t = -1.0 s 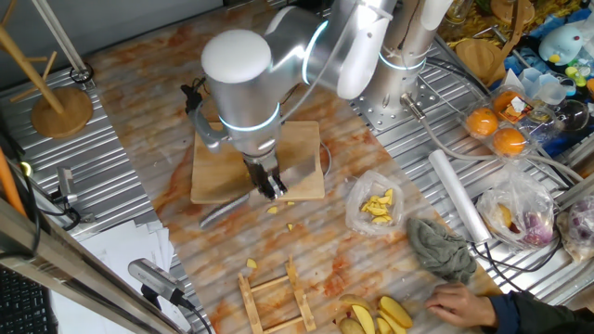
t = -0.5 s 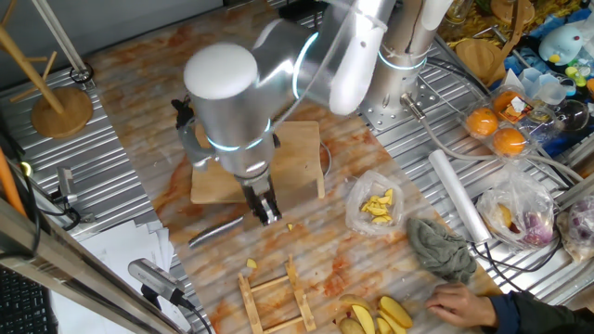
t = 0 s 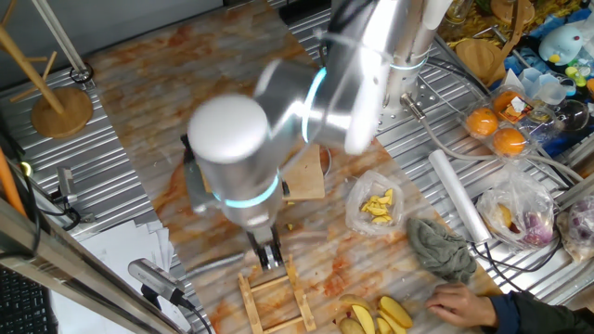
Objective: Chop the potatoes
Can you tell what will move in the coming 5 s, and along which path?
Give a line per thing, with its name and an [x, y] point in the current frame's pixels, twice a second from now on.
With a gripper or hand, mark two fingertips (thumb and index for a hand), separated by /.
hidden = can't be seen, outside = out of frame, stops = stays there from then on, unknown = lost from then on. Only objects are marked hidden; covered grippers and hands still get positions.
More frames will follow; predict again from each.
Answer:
steel kitchen knife: [257, 252] [256, 258] [256, 264] [254, 268] [253, 272] stops
gripper: [272, 250]/[271, 250] [275, 257]/[275, 257] [272, 265]/[272, 264] [268, 271]/[268, 271] [266, 275]/[266, 275] [263, 278]/[262, 278] [261, 280]/[261, 279] [260, 280]/[260, 279] [259, 281]/[258, 280] [260, 282]/[258, 277] [262, 281]/[256, 269]

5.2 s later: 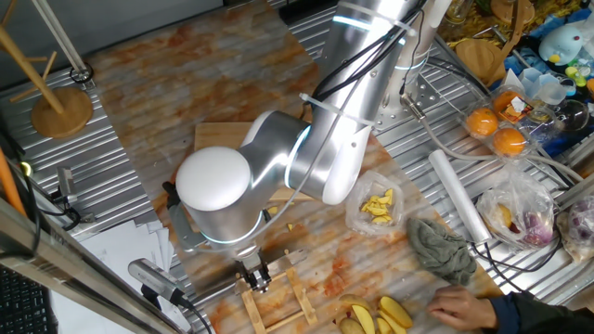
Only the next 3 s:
wooden knife rack: [279, 305] [279, 305] [279, 305] [279, 305] [276, 308] [273, 311] [270, 315]
human hand: [433, 315]/[427, 309] [396, 307]/[385, 295] [359, 300]/[343, 281] [322, 293]/[302, 267] [320, 276]/[301, 255] [318, 259]/[301, 242] [316, 242]/[301, 229]
gripper: [262, 281]/[256, 270] [262, 282]/[256, 270] [262, 281]/[256, 270] [262, 281]/[256, 270] [263, 255]/[258, 245] [266, 221]/[262, 214] [275, 175]/[275, 175]

